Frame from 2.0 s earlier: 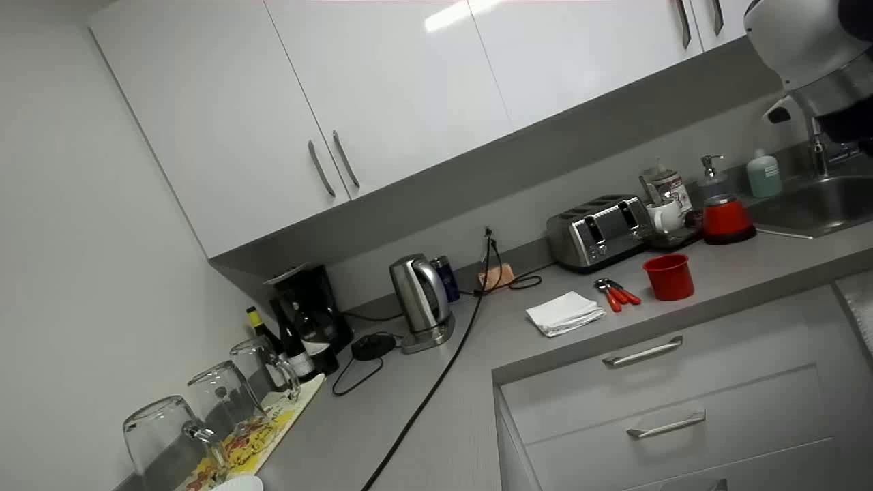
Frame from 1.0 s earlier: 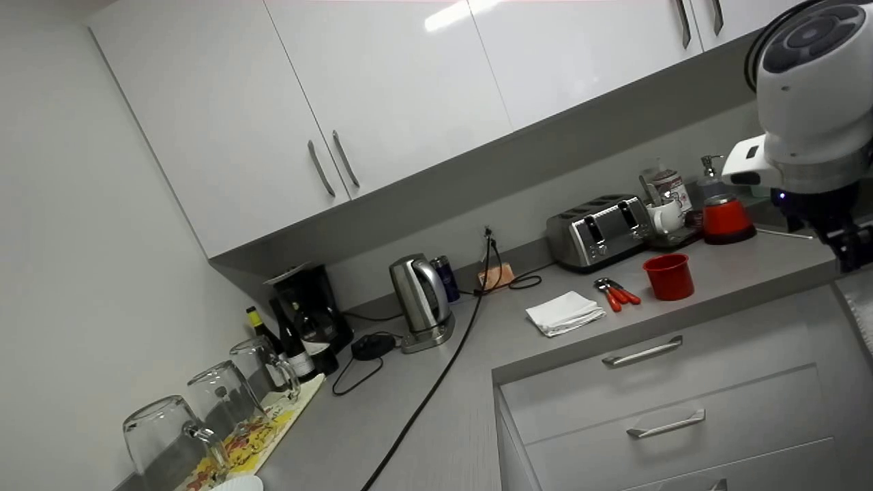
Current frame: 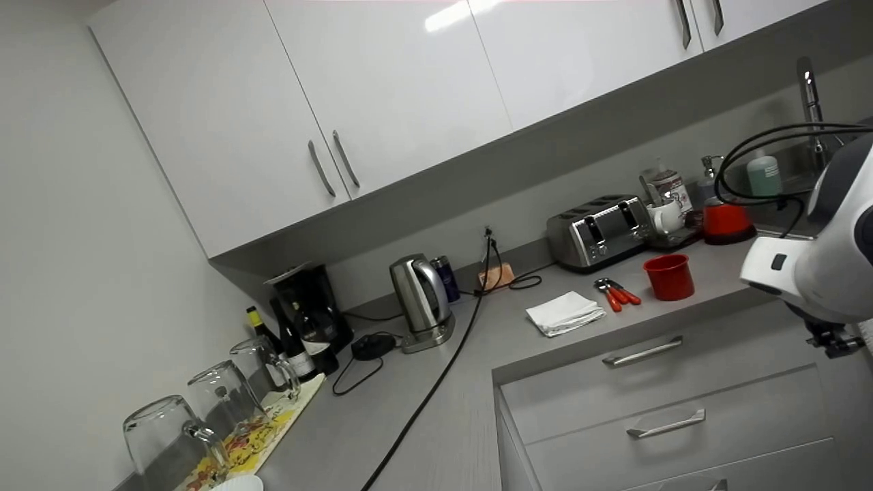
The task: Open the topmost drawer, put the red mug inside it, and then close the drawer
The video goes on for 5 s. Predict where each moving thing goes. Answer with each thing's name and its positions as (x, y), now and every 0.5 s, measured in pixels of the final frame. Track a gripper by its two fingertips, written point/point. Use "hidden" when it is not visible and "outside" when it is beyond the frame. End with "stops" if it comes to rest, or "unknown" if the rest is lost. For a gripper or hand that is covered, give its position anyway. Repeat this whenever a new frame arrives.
gripper: (772, 288)/(808, 338) (776, 294)/(814, 344) (768, 316)/(813, 363) (721, 337)/(759, 381) (671, 339)/(699, 383) (660, 333)/(685, 374) (648, 335)/(669, 377) (655, 351)/(675, 391) (659, 333)/(675, 371) (660, 334)/(674, 371) (659, 338)/(668, 364)

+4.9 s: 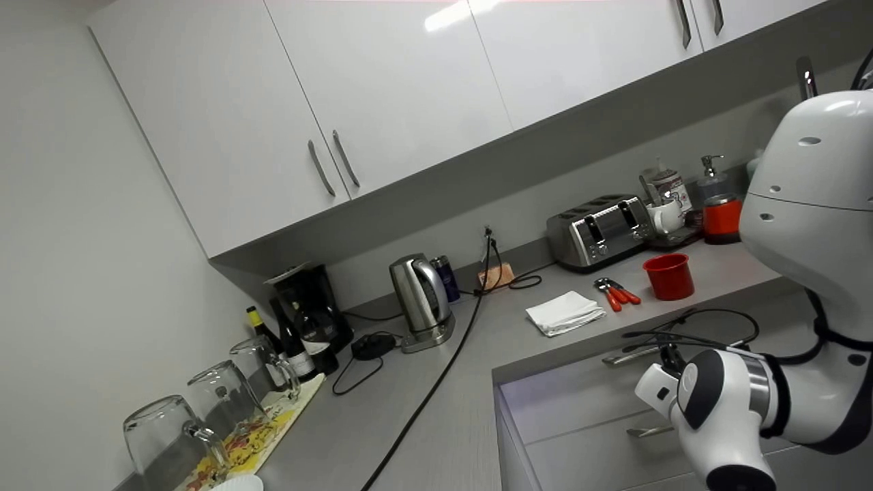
grey drawer with metal handle: (655, 366) (655, 366) (655, 366) (655, 366) (655, 366) (657, 369) (664, 378) (677, 389) (689, 399) (695, 404) (696, 405)
gripper: (660, 338)/(668, 365) (657, 332)/(665, 359) (663, 337)/(665, 347) (664, 340)/(665, 346) (663, 340)/(665, 346) (665, 344)/(667, 350) (670, 350)/(672, 356) (688, 369)/(691, 376) (731, 410)/(735, 419) (728, 420)/(734, 436) (707, 453)/outside

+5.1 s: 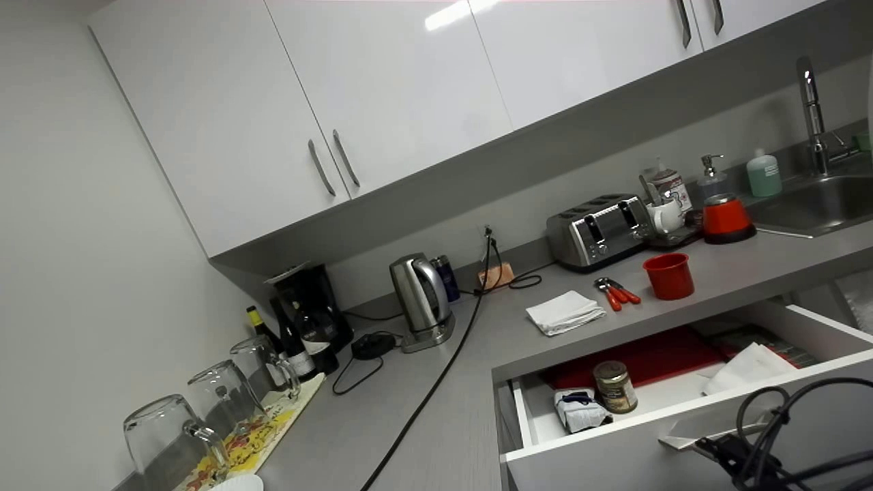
gripper: (696, 447)/outside (632, 363)/(648, 424) (626, 300)/(627, 349) (643, 266)/(633, 305) (650, 238)/(636, 274) (658, 216)/(643, 252) (661, 236)/(649, 271) (671, 239)/(659, 271) (672, 245)/(658, 274) (666, 255)/(652, 284) (660, 276)/(649, 298)

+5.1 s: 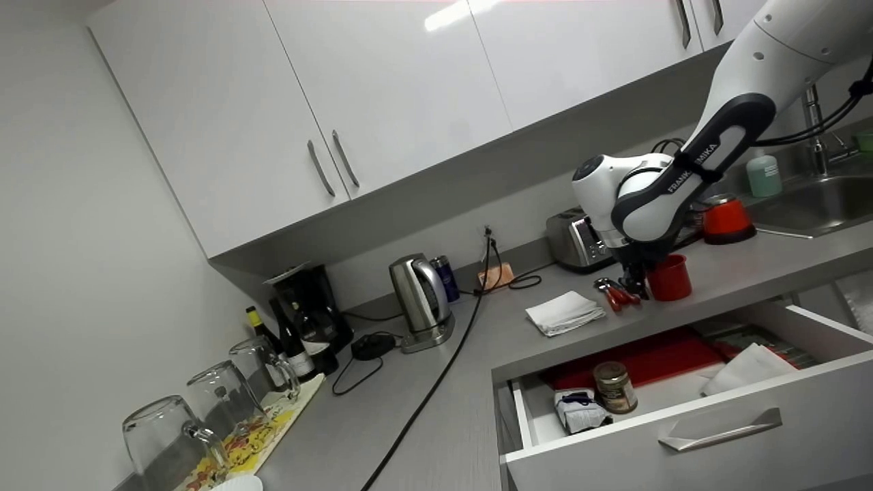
red mug: (667, 278) (655, 276) (636, 279) (612, 293) (626, 324) (639, 355) (651, 380) (655, 387) stops
gripper: (658, 280)/(649, 298) (650, 285)/(649, 287) (633, 291)/(633, 292) (605, 302)/(605, 303) (617, 336)/(617, 338) (639, 364)/(640, 366) (662, 395)/(663, 397) (664, 395)/(665, 397) (656, 383)/(668, 403) (642, 372)/(661, 407) (609, 345)/(625, 377)

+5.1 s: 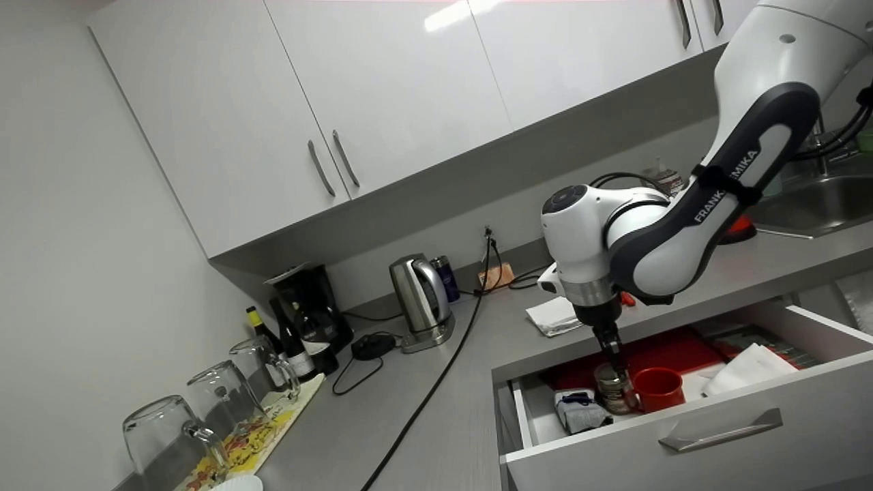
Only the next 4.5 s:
grey drawer with metal handle: (696, 405) (696, 405) (696, 405) (696, 405) (696, 405) (696, 405) (693, 402) (684, 393) (673, 383) (661, 371)
gripper: (605, 341)/(622, 374) (620, 353)/(643, 392) (660, 375)/(674, 425) (700, 401)/(700, 459) (734, 426)/(734, 490) (724, 420)/(718, 479) (712, 417)/(699, 471) (691, 397)/(668, 441) (672, 359)/(645, 391) (647, 354)/(619, 386)

